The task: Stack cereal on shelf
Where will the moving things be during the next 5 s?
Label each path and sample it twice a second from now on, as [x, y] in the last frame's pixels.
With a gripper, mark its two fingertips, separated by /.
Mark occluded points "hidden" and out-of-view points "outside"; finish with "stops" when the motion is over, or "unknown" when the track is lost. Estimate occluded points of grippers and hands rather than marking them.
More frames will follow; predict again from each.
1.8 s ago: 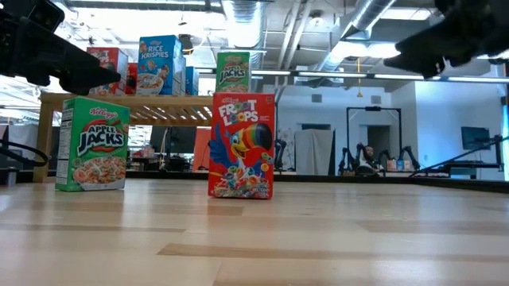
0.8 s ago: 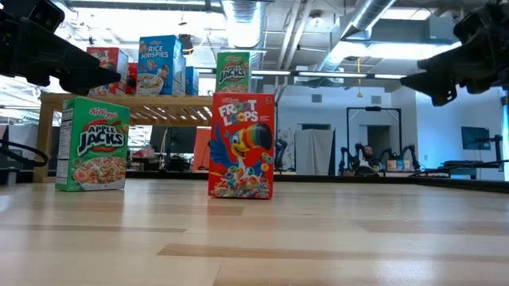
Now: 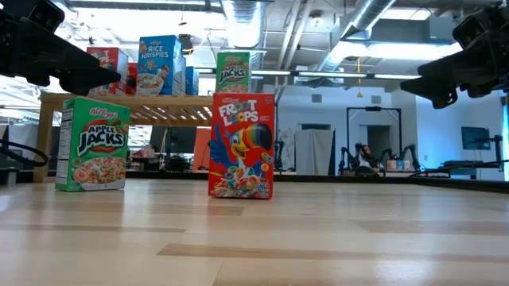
robot's left gripper: [119, 74]/[100, 63] [119, 74]/[100, 63] [119, 49]/[99, 32] [127, 23]/[112, 7] outside [167, 5]/outside [189, 23]/outside [204, 33]/[203, 10] [223, 41]/[221, 22] [237, 60]/[235, 45] [244, 77]/[242, 68]

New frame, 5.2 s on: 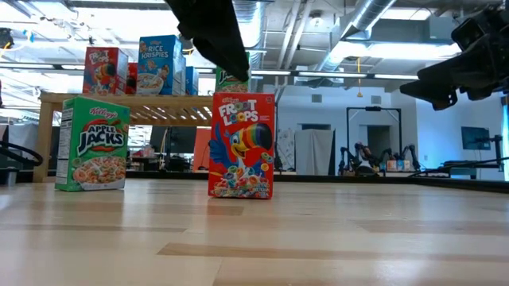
red Froot Loops cereal box: [241, 145] [241, 145] [241, 145] [241, 145] [240, 145] [208, 124] [140, 60] [88, 20] [78, 18] [84, 16] [83, 24]
robot's left gripper: [246, 76]/[246, 66] [245, 83]/[245, 75] [250, 107]/[251, 101] [250, 106]/[250, 101] [250, 106]/[248, 101] [224, 87]/[218, 80] [161, 22]/[147, 4] [109, 8]/outside [93, 7]/outside outside [95, 8]/[87, 6]

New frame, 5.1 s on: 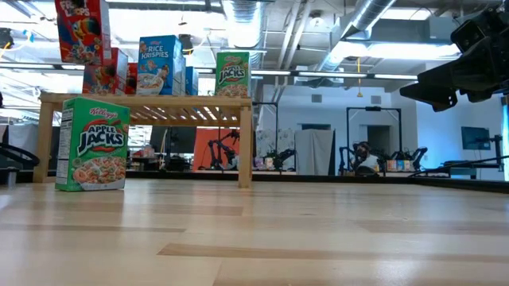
red Froot Loops cereal box: [83, 25] [87, 40] [93, 49] [99, 59] [103, 65] [103, 65] [103, 65] [101, 65] [99, 64] [95, 64] [94, 64]
robot's left gripper: [95, 9]/[87, 7] [101, 21]/[93, 19] [98, 33]/[93, 29] [105, 43]/[101, 40] [108, 47]/[104, 43] [108, 42]/[107, 37] [121, 33]/[121, 26] [133, 46]/[133, 41] [130, 55]/[129, 49] [134, 53]/[134, 47] [114, 25]/[113, 14]

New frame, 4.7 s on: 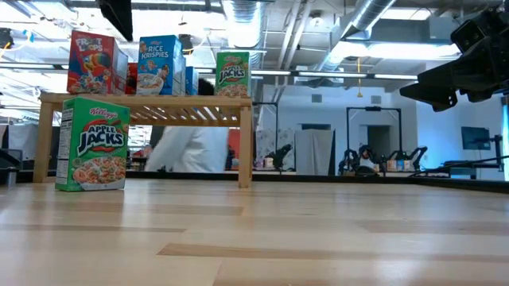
robot's left gripper: [131, 43]/[131, 36] [99, 15]/[96, 1] [81, 33]/[77, 17] [76, 50]/[72, 39] [79, 56]/[75, 51] [78, 56]/[75, 50] [69, 44]/[66, 31] [92, 20]/outside [112, 26]/outside [116, 35]/[99, 6] [113, 28]/outside

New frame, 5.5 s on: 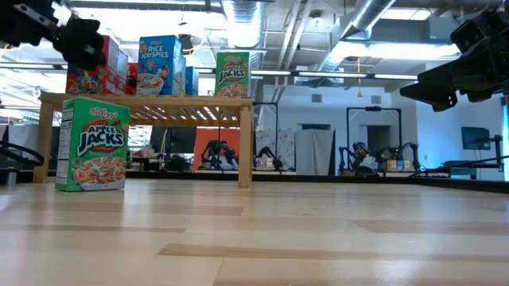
robot's left gripper: [98, 23]/outside [90, 30]/[44, 0] [79, 36]/[25, 9] [35, 10]/outside outside [43, 13]/outside [87, 21]/outside outside outside [118, 9]/outside [98, 44]/[109, 14]
robot's right gripper: [416, 82]/[399, 97] [416, 82]/[399, 97] [416, 82]/[399, 96] [416, 82]/[399, 96] [416, 82]/[399, 96] [412, 37]/[396, 69] outside/[398, 29] [415, 1]/[397, 36] [412, 23]/[396, 55] [412, 35]/[396, 64] [412, 37]/[396, 66]

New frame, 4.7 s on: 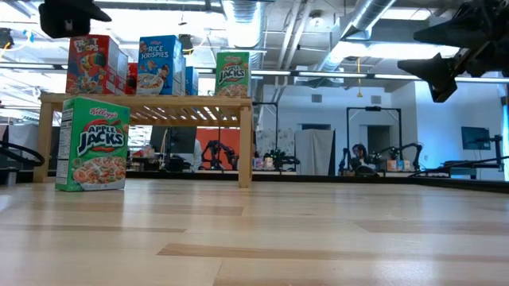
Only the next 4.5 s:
green Apple Jacks cereal box: [92, 145] [92, 145] [92, 145] [92, 145] [92, 145] [92, 145] [93, 145] [94, 145] [103, 142] [112, 140]
robot's left gripper: [114, 18]/outside [91, 61]/[104, 38] [91, 75]/[109, 57] [93, 87]/[110, 74] [90, 102]/[116, 88] [86, 112]/[113, 104] [89, 117]/[111, 113] [95, 116]/[110, 112] [100, 115]/[110, 110] [126, 106]/[130, 98]
robot's right gripper: [412, 37]/[396, 66] [412, 37]/[396, 66] [412, 40]/[396, 69] [412, 43]/[396, 71] [412, 53]/[397, 79] [413, 64]/[399, 88] [415, 71]/[400, 94] stops

